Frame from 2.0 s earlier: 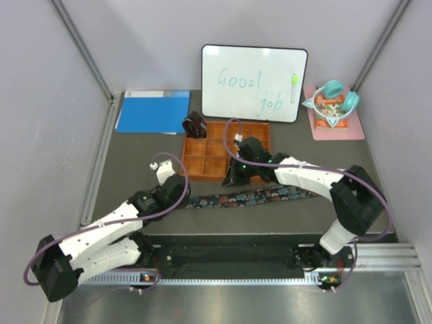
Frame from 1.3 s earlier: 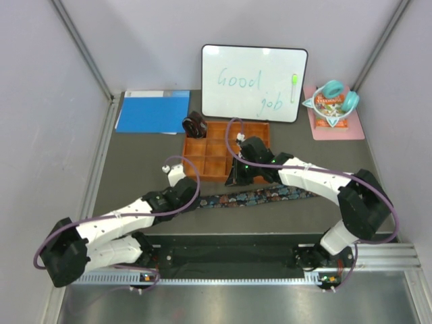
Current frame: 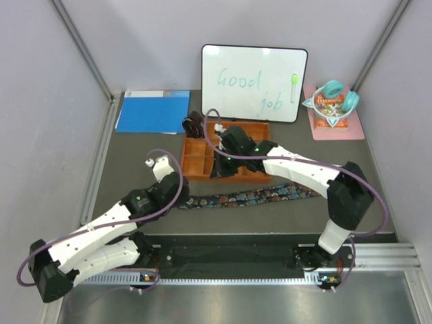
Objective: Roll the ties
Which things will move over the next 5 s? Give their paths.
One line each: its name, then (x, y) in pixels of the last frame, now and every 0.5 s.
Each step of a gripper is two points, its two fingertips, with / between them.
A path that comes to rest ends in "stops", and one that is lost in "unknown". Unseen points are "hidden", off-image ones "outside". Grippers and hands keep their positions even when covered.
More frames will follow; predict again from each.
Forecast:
robot's left gripper: (184, 193)/(187, 192) (181, 219)/(181, 219) (184, 216)/(184, 216) (187, 206)/(187, 206) (188, 205)/(188, 205) (183, 214)/(185, 214) (174, 206)/(184, 201) stops
robot's right gripper: (211, 177)/(211, 177) (189, 186)/(189, 186) (190, 193)/(190, 193) (188, 197)/(188, 197) (188, 197)/(188, 197) (191, 185)/(191, 185) (193, 191)/(193, 191) (190, 197)/(190, 197) (195, 201)/(195, 201) stops

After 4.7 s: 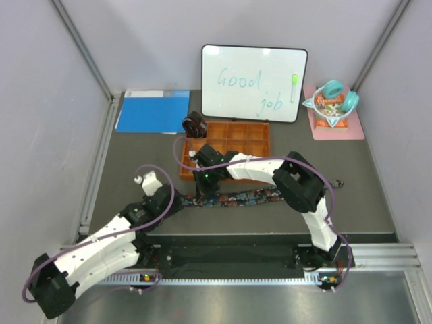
dark floral tie: (270, 194) (270, 194) (270, 194) (270, 194) (268, 195) (261, 195) stops
robot's left gripper: (168, 207)/(180, 201) (174, 207)/(183, 202) (176, 206)/(184, 202) (179, 202)/(183, 200) (181, 196)/(182, 196) (179, 192)/(180, 191) (190, 197)/(191, 197) (197, 199)/(198, 199) (200, 200)/(201, 200) (195, 203)/(207, 203) (196, 195)/(213, 194)
robot's right gripper: (197, 201)/(197, 201) (197, 201)/(197, 201) (197, 202)/(197, 202) (197, 202)/(197, 202) (195, 201)/(195, 201) (188, 198)/(188, 198) (190, 202)/(190, 202) (206, 198)/(206, 198) (240, 192)/(240, 192) (247, 195)/(247, 195) (240, 182)/(240, 182)

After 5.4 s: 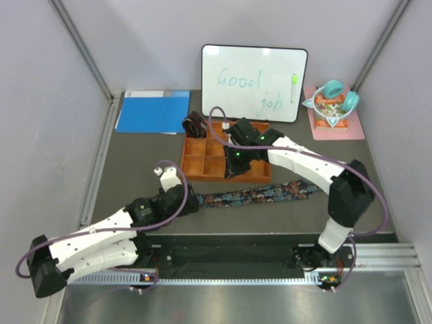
dark floral tie: (262, 194) (262, 194) (262, 194) (262, 194) (262, 194) (262, 194) (262, 194) (260, 195) (255, 195) (251, 195) (248, 195)
robot's left gripper: (184, 204)/(198, 201) (178, 209)/(191, 205) (175, 209)/(188, 205) (174, 209)/(187, 205) (174, 206)/(187, 201) (178, 203)/(190, 198) (182, 204)/(192, 199) (186, 203)/(189, 202) (178, 198)/(181, 197) (173, 199)/(176, 197) (172, 198)/(175, 197)
robot's right gripper: (226, 178)/(226, 178) (209, 191)/(209, 191) (200, 197)/(200, 197) (197, 197)/(197, 197) (201, 198)/(201, 198) (204, 196)/(204, 196) (204, 196)/(204, 196) (204, 197)/(204, 197) (213, 182)/(213, 182) (198, 193)/(198, 193) (191, 200)/(191, 200)

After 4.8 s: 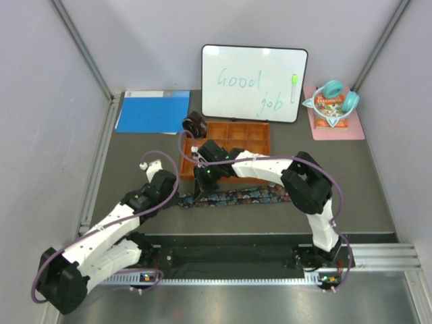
robot's left gripper: (173, 198)/(176, 197) (173, 197)/(175, 195) (177, 194)/(180, 193) (187, 193)/(190, 193) (197, 195)/(200, 194) (202, 196)/(205, 195) (195, 196)/(200, 196) (192, 198)/(207, 199) (197, 192)/(217, 193) (174, 189)/(193, 185) (167, 193)/(185, 188)
robot's right gripper: (194, 200)/(194, 200) (189, 199)/(189, 199) (186, 197)/(186, 197) (189, 199)/(189, 199) (203, 197)/(203, 197) (218, 187)/(218, 187) (225, 189)/(225, 189) (226, 189)/(226, 189) (226, 187)/(226, 187) (200, 190)/(200, 190) (195, 198)/(195, 198)

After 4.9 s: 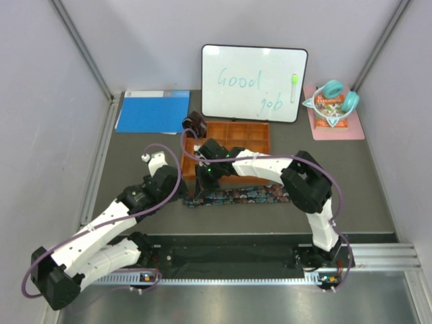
robot's left gripper: (167, 193)/(185, 188) (170, 196)/(188, 191) (179, 201)/(194, 197) (191, 205)/(191, 205) (196, 214)/(196, 214) (193, 202)/(193, 202) (190, 201)/(194, 200) (180, 198)/(194, 192) (186, 195)/(200, 190) (188, 199)/(200, 195) (193, 197)/(197, 196)
robot's right gripper: (195, 198)/(195, 198) (204, 199)/(204, 199) (206, 198)/(206, 198) stops

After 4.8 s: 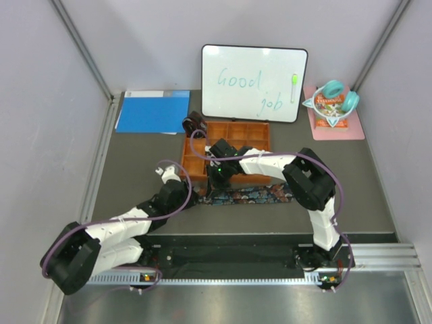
dark floral tie: (252, 194) (249, 195) (245, 195) (242, 195) (241, 195) (240, 196) (242, 195) (243, 195) (244, 195) (242, 196) (239, 196)
robot's left gripper: (192, 198)/(199, 195) (193, 196)/(195, 196) (187, 195)/(190, 194) (185, 196)/(188, 196) (185, 196)/(188, 196) (190, 197)/(193, 197) (201, 199)/(204, 199) (204, 201)/(207, 201) (204, 200)/(218, 200) (197, 191)/(213, 191) (175, 197)/(191, 193)
robot's right gripper: (207, 197)/(207, 197) (206, 195)/(206, 195) (196, 194)/(196, 194) (198, 200)/(198, 200) (195, 201)/(195, 201) (191, 200)/(191, 200) (205, 200)/(205, 200) (228, 185)/(228, 185) (241, 185)/(241, 185) (232, 186)/(232, 186) (207, 193)/(207, 193)

